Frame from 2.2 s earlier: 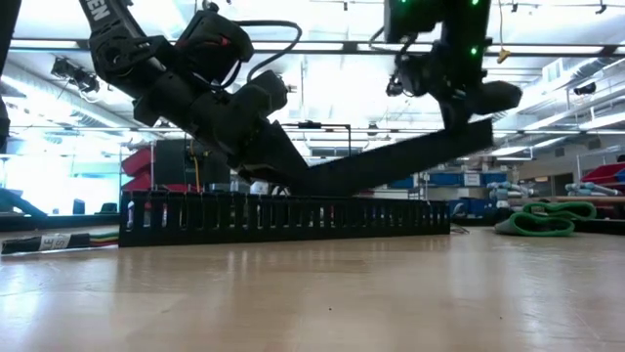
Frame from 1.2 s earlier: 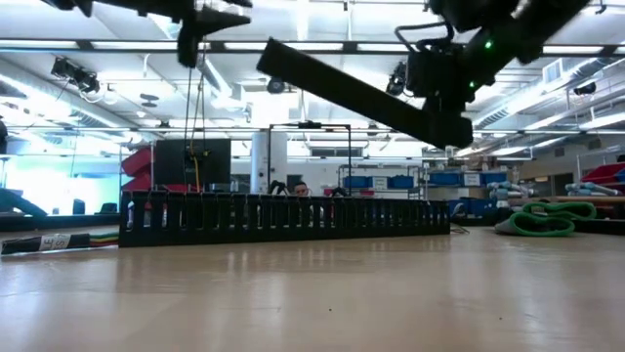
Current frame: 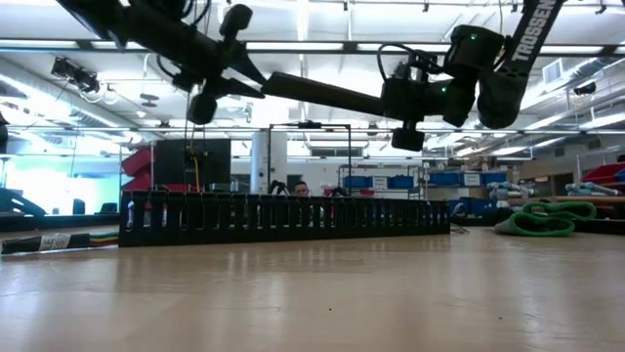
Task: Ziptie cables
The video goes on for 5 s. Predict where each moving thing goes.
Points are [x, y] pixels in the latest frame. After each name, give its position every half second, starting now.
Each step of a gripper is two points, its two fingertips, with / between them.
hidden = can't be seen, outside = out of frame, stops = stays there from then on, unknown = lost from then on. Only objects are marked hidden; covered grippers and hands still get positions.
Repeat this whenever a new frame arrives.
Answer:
long black duct cover: [347, 100] [344, 91] [344, 90] [344, 88] [343, 86] [338, 102] [306, 88] [310, 78] [332, 91] [337, 113] [332, 97]
robot's left gripper: [265, 95]/[269, 85] [282, 81]/[284, 70] [287, 68]/[288, 61] [285, 60]/[286, 60] [280, 58]/[280, 58] [281, 65]/[281, 65] [224, 28]/[224, 28] [234, 27]/[234, 27] [258, 57]/[258, 57] [264, 61]/[264, 61] [259, 52]/[259, 52]
robot's right gripper: [390, 102]/[390, 101] [389, 101]/[389, 100] [388, 101]/[389, 100] [376, 112]/[379, 103] [349, 100]/[357, 73] [365, 97]/[370, 71] [374, 34]/[383, 24] outside [430, 100]/[426, 106] [402, 95]/[395, 97] [411, 96]/[404, 99]

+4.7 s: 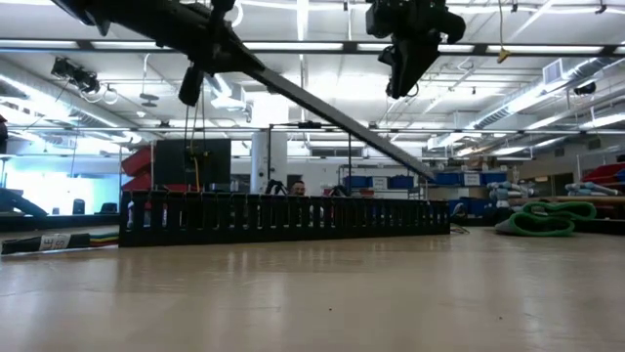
long black duct cover: [339, 120] [328, 85] [311, 100] [294, 114] [292, 121] [316, 115] [341, 109] [353, 107] [356, 107] stops
robot's left gripper: [264, 66]/[264, 66] [245, 36]/[245, 36] [193, 63]/[193, 63] [192, 55]/[192, 55] [220, 73]/[220, 73] [238, 61]/[238, 61] [233, 80]/[233, 80] [257, 81]/[257, 81] stops
robot's right gripper: [400, 95]/[394, 97] [408, 96]/[400, 98] [383, 74]/[375, 83] [369, 76]/[358, 79] [363, 64]/[350, 70] [382, 77]/[364, 85] [389, 95]/[369, 101] [386, 111]/[367, 112] [396, 129]/[377, 132] [391, 130]/[374, 132] [390, 129]/[374, 132]

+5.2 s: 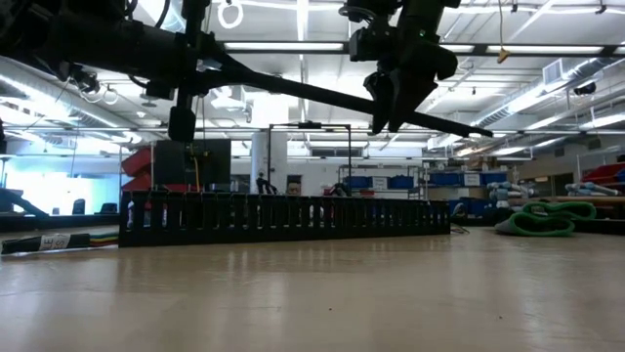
long black duct cover: [360, 106] [365, 105] [377, 106] [412, 125] [440, 158] [426, 145] [423, 142] [425, 144] [428, 154] [434, 156] [424, 138]
black slotted cable duct: [285, 217] [285, 217] [285, 217] [285, 217] [285, 217] [285, 217] [285, 217] [284, 217] [228, 218] [204, 219] [207, 219]
multicolored cable bundle: [227, 235] [227, 235] [227, 235] [227, 235] [227, 235] [227, 235] [227, 235] [230, 234] [197, 235] [184, 236] [186, 236]
robot's left gripper: [260, 78]/[260, 78] [261, 77]/[261, 75] [267, 72]/[268, 53] [231, 103]/[236, 85] [251, 20]/[255, 5] [228, 95]/[234, 84] [224, 167]/[229, 162] [212, 220]/[215, 220] [137, 233]/[137, 233] [125, 215]/[125, 215] [218, 134]/[218, 134]
robot's right gripper: [390, 130]/[374, 132] [389, 130]/[377, 132] [412, 134]/[396, 137] [455, 145]/[435, 147] [483, 179]/[456, 178] [459, 169]/[439, 163] stops

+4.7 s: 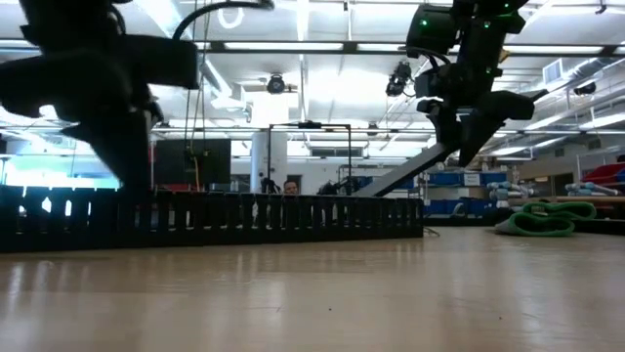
long black duct cover: [436, 154] [416, 127] [395, 100] [398, 129] [389, 146] [383, 146] [376, 148] [366, 157] [361, 155] stops
robot's left gripper: [149, 198]/[149, 198] [228, 71]/[228, 71] [212, 30]/[212, 30] [266, 53]/[266, 53] [280, 77]/[280, 77] [274, 122]/[274, 122] [288, 140]/[288, 140] [289, 139]/[289, 139] [291, 137]/[291, 137] [290, 156]/[290, 156] [295, 154]/[296, 154]
robot's right gripper: [458, 164]/[440, 160] [456, 160]/[439, 157] [443, 110]/[420, 119] [436, 143]/[416, 148] [427, 160]/[407, 165] [427, 159]/[406, 165] [421, 157]/[400, 162] [412, 175]/[391, 178] [398, 169]/[380, 171] [400, 170]/[381, 172] [404, 168]/[382, 172]

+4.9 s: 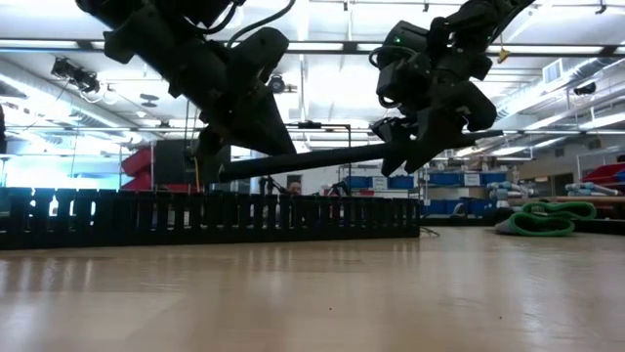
long black duct cover: [360, 154] [361, 171] [361, 188] [361, 203] stops
robot's left gripper: [295, 155]/[295, 155] [296, 153]/[296, 153] [296, 153]/[296, 153] [299, 150]/[299, 150] [305, 118]/[305, 118] [278, 107]/[278, 107] [275, 114]/[275, 114] [275, 113]/[275, 113] [276, 112]/[276, 112] [280, 106]/[280, 106] [279, 106]/[279, 106]
robot's right gripper: [404, 168]/[383, 172] [404, 168]/[382, 172] [402, 169]/[379, 172] [404, 170]/[378, 172] [414, 163]/[395, 167] [439, 169]/[423, 177] [443, 168]/[423, 166] [432, 163]/[414, 162] [421, 159]/[404, 157] [422, 160]/[404, 157] [459, 176]/[425, 172]

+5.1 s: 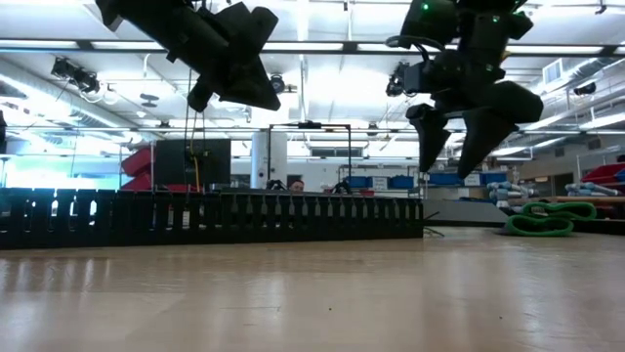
long black duct cover: [360, 206] [360, 206] [360, 206] [360, 206] [360, 206] [358, 204] [350, 197] [361, 173] [391, 151] [385, 158] [364, 168]
robot's left gripper: [279, 106]/[279, 106] [279, 108]/[279, 108] [278, 108]/[278, 108] [277, 109]/[277, 109] [277, 109]/[277, 109] [277, 109]/[277, 109] [277, 109]/[277, 109] [277, 110]/[277, 110] [283, 103]/[283, 103] [290, 88]/[290, 88] [296, 78]/[296, 78]
robot's right gripper: [459, 176]/[423, 171] [461, 206]/[425, 191] [454, 218]/[420, 198] [441, 219]/[415, 197] [449, 243]/[421, 222] [425, 227]/[407, 209] [413, 215]/[398, 199] [409, 197]/[394, 184] [490, 161]/[461, 171] [469, 182]/[443, 187] [429, 172]/[407, 178]

